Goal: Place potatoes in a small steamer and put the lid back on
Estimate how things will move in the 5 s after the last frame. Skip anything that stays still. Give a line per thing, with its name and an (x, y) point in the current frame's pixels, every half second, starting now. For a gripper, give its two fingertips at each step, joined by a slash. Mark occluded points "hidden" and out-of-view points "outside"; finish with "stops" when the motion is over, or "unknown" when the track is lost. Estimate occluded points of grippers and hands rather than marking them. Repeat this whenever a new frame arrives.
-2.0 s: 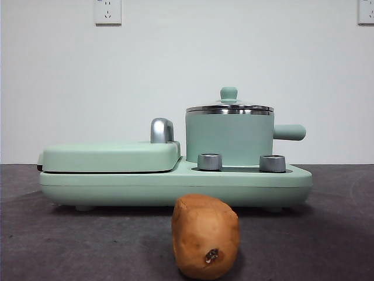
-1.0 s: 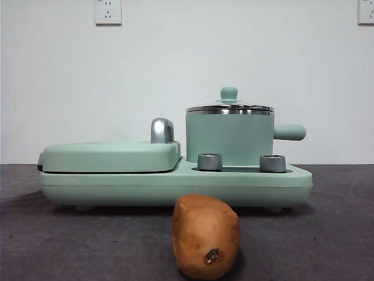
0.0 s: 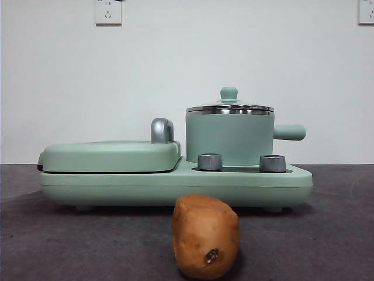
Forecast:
glass lid with green knob: (230, 104) (230, 104) (230, 104) (230, 104) (230, 104) (230, 104) (230, 104) (231, 102) (227, 72) (205, 43) (155, 12)
left gripper: outside (197, 43)/(231, 18) (206, 74)/(242, 61) (212, 91)/(248, 82) (215, 95)/(252, 87) (214, 101)/(248, 96) (222, 97)/(239, 96) (223, 95)/(239, 94) (219, 62)/(236, 59) (202, 32)/(220, 30) outside

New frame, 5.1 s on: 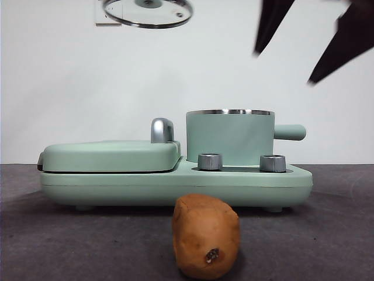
glass lid with green knob: (148, 8) (118, 15) (104, 17) (103, 19) (103, 24) (102, 25) (104, 25) (123, 22) (150, 18) (202, 53) (228, 77)
orange-brown potato: (206, 237) (206, 237) (204, 227) (203, 165) (223, 79) (230, 115) hidden hidden hidden hidden hidden
left gripper: outside outside (100, 3)/(116, 4) (99, 4)/(115, 6) (97, 8)/(116, 10) (97, 8)/(115, 11) (99, 8)/(117, 11) outside outside (197, 42)/(216, 40) (219, 68)/(237, 65)
right gripper: (256, 55)/(310, 83) (198, 149)/(263, 166) (160, 213)/(232, 215) (178, 160)/(223, 154) (208, 75)/(238, 75) (214, 111)/(242, 111) (215, 92)/(247, 97) outside outside outside outside

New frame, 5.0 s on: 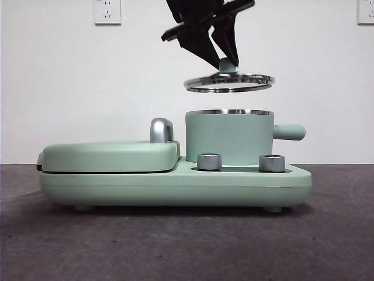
glass lid with green knob: (229, 78) (231, 99) (230, 102) stops
left gripper: (220, 70)/(238, 66) (223, 92)/(240, 90) (221, 96)/(239, 95) (221, 97)/(239, 96) (221, 98)/(238, 97) (203, 81)/(234, 75) (184, 32)/(223, 19) outside outside outside outside

